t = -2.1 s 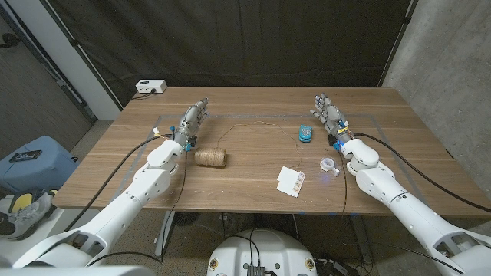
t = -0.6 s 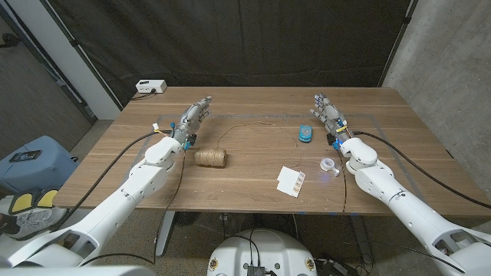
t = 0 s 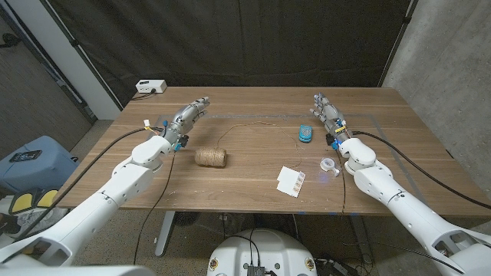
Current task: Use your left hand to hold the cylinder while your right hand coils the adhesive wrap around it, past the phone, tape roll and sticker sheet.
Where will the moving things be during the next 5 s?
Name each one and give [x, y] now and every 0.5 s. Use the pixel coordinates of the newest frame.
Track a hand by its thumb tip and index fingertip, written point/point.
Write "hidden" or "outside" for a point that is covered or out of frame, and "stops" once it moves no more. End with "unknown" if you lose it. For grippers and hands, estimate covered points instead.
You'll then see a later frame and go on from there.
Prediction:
left robot hand: [202, 105]/[208, 98] [204, 104]/[209, 96] [206, 106]/[211, 97] [208, 109]/[212, 100] [209, 111]/[213, 101] [209, 116]/[212, 105] [208, 120]/[212, 110] [207, 125]/[211, 114] [205, 130]/[209, 117] [203, 134]/[207, 120] [201, 139]/[207, 123]
right robot hand: [320, 102]/[320, 94] [320, 101]/[319, 93] [320, 99]/[320, 90] [319, 97]/[318, 88] [319, 97]/[318, 88] [319, 96]/[318, 87] stops

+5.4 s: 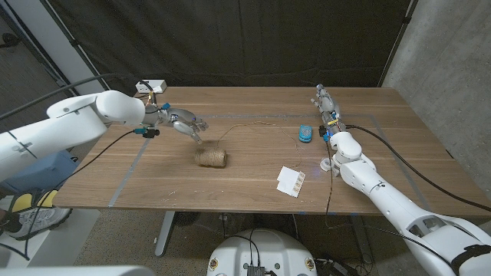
left robot hand: [200, 143]/[206, 126] [203, 145]/[209, 127] [202, 147]/[210, 130] [199, 150]/[207, 131] [196, 152]/[203, 131] [196, 154]/[203, 133] [196, 155]/[204, 135] [197, 158]/[206, 136] [197, 160]/[205, 138] [198, 161]/[205, 139] [200, 162]/[207, 141]
right robot hand: [321, 94]/[320, 84] [323, 94]/[322, 85] [326, 96]/[325, 86] [327, 97]/[326, 87] [329, 98]/[327, 89] [331, 100]/[329, 90] [334, 101]/[331, 92] [336, 103]/[334, 94] [335, 105]/[333, 96] stops

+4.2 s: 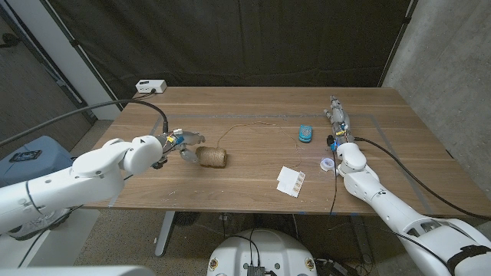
brown twine spool: [211, 157] [211, 157] [212, 156] [213, 157] [214, 158] [215, 158] [216, 158] [216, 157] [217, 156] [218, 152] [222, 148]
left robot hand: [196, 161]/[204, 139] [199, 162]/[206, 140] [201, 163]/[207, 141] [202, 164]/[208, 143] [204, 166]/[210, 144] [204, 166]/[211, 145] [204, 166]/[212, 145] [204, 165]/[213, 144] [205, 163]/[213, 143] [207, 160]/[215, 140] [210, 156]/[218, 136]

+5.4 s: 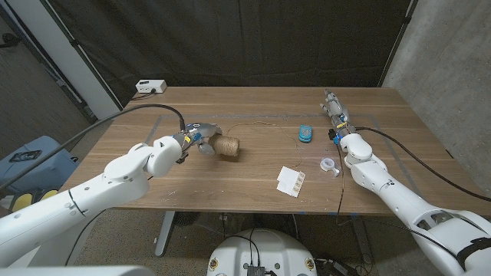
brown twine spool: [224, 145] [226, 143] [229, 138] [235, 134] [240, 130] [245, 127] [248, 124] [252, 120] [255, 116] [259, 112] [262, 107]
left robot hand: [213, 153]/[221, 133] [215, 151]/[222, 131] [218, 146]/[225, 126] [224, 141]/[231, 122] [230, 138]/[237, 118] [233, 134]/[242, 116] [237, 131]/[245, 113] [240, 127]/[249, 109] [244, 124]/[252, 105] [247, 119]/[255, 100] [251, 115]/[258, 96]
right robot hand: [329, 100]/[327, 90] [328, 97]/[326, 88] [328, 96]/[326, 87] [325, 96]/[323, 87] [322, 98]/[319, 88] [318, 98]/[314, 89] [314, 98]/[310, 88] [311, 96]/[306, 87] [310, 96]/[304, 86] [308, 95]/[303, 86] [306, 95]/[300, 86]

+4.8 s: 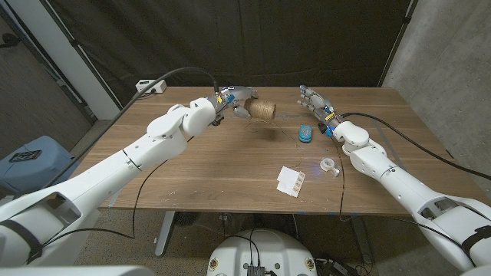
brown twine spool: [261, 109] [263, 104] [266, 100] [268, 98] [270, 95] [272, 91] [275, 86] [277, 84] [279, 83] stops
left robot hand: [249, 117]/[257, 97] [252, 113]/[259, 93] [255, 109]/[262, 89] [258, 106]/[264, 86] [260, 104]/[266, 83] [262, 100]/[268, 79] [265, 96]/[271, 75] [266, 94]/[273, 73] [268, 92]/[275, 72] stops
right robot hand: [307, 95]/[302, 86] [304, 96]/[298, 87] [302, 97]/[296, 90] [297, 100]/[292, 92] [293, 102]/[287, 95] [289, 103]/[284, 96] [285, 103]/[279, 97] [280, 105]/[273, 100] [278, 106]/[270, 100] [275, 105]/[267, 100] [271, 104]/[264, 99]

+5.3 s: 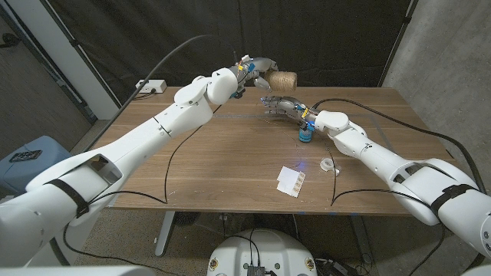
right robot hand: [269, 103]/[261, 99] [265, 104]/[257, 100] [264, 105]/[256, 101] [263, 106]/[256, 102] [263, 109]/[256, 105] stops

